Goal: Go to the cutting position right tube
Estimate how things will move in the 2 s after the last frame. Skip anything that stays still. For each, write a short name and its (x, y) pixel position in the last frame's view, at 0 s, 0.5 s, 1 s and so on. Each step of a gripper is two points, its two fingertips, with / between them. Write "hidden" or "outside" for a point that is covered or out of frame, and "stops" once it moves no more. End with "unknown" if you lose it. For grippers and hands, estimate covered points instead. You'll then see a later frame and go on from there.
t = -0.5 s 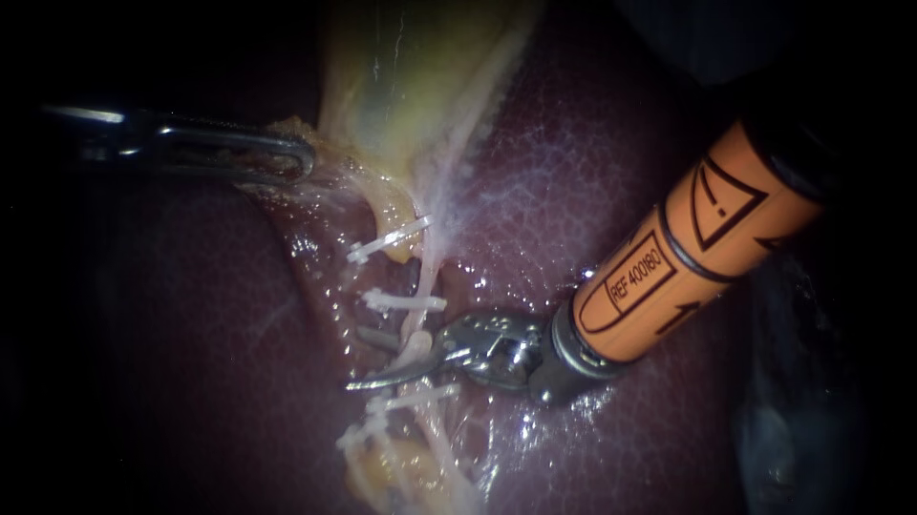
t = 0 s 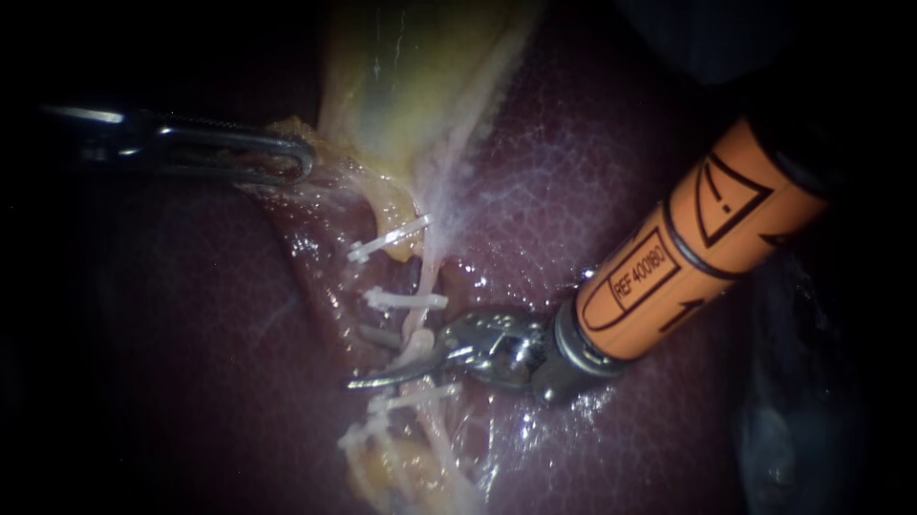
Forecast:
pale pink tube with white clips: (424, 351) (445, 345) (447, 348) (421, 351) (423, 346)
right gripper: (347, 385)/(360, 329) (384, 331)/(392, 285) (390, 338)/(396, 293) (361, 375)/(352, 329) (361, 363)/(340, 309)

